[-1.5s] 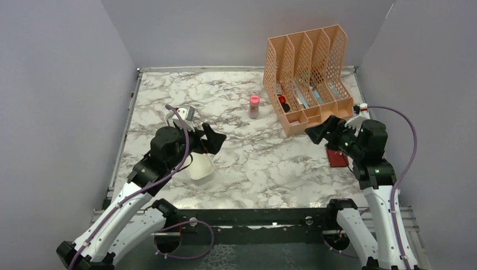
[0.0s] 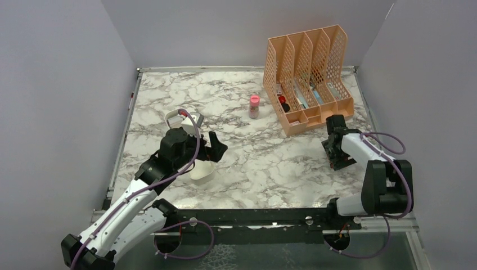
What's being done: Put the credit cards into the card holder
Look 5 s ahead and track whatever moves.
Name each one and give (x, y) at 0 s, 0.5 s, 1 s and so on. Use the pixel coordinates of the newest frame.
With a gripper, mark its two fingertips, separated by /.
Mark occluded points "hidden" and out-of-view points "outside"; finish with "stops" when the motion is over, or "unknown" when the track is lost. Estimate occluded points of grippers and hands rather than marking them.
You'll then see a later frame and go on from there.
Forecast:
red card holder: (336, 156) hidden hidden hidden hidden hidden (265, 178) stops
robot's right gripper: (329, 152)/(335, 167) (332, 156)/(334, 162) (336, 155)/(336, 155) (330, 151)/(330, 151) (302, 156)/(302, 156) (272, 173)/(273, 173) (268, 169)/(272, 170) (262, 177)/(267, 177) (265, 175)/(271, 174) stops

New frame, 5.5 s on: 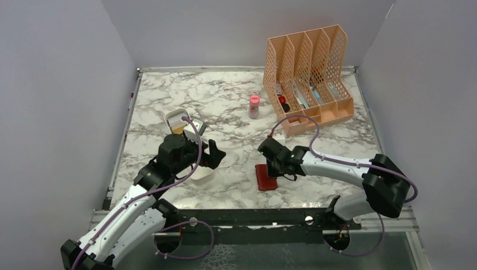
red card holder: (266, 177) (263, 175) (253, 164) (248, 159) (249, 162) (251, 166) (254, 167) (258, 168) (258, 167) (252, 164) (249, 163)
robot's left gripper: (210, 145)/(225, 153) (210, 147)/(224, 152) (225, 150)/(237, 154) (237, 150)/(246, 153) (244, 151)/(244, 151) (244, 154)/(244, 154) (239, 151)/(246, 152) (233, 152)/(241, 153) (232, 151)/(241, 153) (236, 154)/(244, 155) (235, 156)/(245, 157)
robot's right gripper: (269, 173)/(269, 173) (267, 170)/(267, 170) (258, 160)/(258, 160) (253, 155)/(253, 155) (255, 160)/(255, 160) (264, 160)/(264, 160) (269, 168)/(269, 168) (267, 166)/(267, 166) (264, 163)/(264, 163) (260, 161)/(260, 161) (257, 160)/(257, 160)

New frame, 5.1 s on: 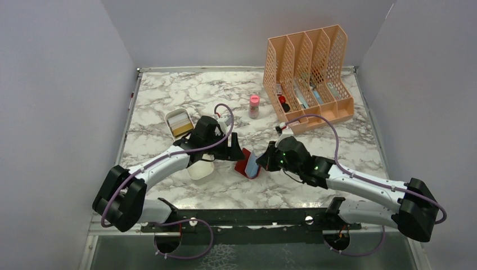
robot's left gripper: (235, 156)/(245, 157) (235, 159)/(247, 160) (235, 160)/(247, 161) (237, 162)/(246, 162) (241, 162)/(247, 162) (244, 160)/(248, 160) (240, 159)/(247, 159) (240, 161)/(247, 161) (243, 162)/(252, 162) (249, 163)/(257, 163) (262, 162)/(270, 163)
robot's right gripper: (257, 160)/(257, 160) (256, 159)/(256, 159) (268, 163)/(268, 163) (282, 172)/(282, 172) (268, 163)/(275, 163) (254, 167)/(257, 167) (265, 174)/(266, 174) (266, 174)/(267, 174) (267, 174)/(267, 174) (268, 174)/(268, 174) (269, 168)/(271, 168)

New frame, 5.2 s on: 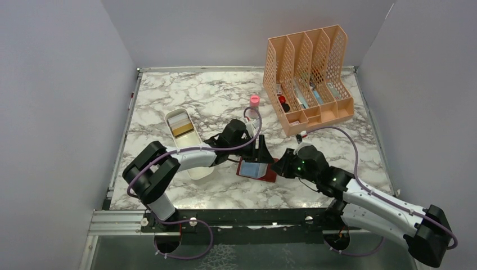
robot's left gripper: (266, 161)/(274, 162) (270, 162)/(278, 162) (261, 151)/(271, 152) (245, 158)/(246, 158) (247, 162)/(252, 163) (254, 164)/(259, 164) (245, 162)/(254, 163) (244, 161)/(254, 162) (245, 161)/(255, 163) (250, 162)/(259, 163) (245, 162)/(255, 163)

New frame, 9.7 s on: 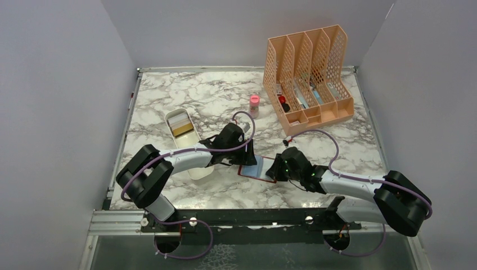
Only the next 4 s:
robot's left gripper: (247, 162)/(256, 163) (247, 163)/(257, 164) (249, 163)/(258, 164) (254, 164)/(263, 165) (246, 163)/(256, 164) (247, 162)/(257, 163) (250, 163)/(260, 164) (255, 166)/(265, 166) (261, 167)/(270, 167)

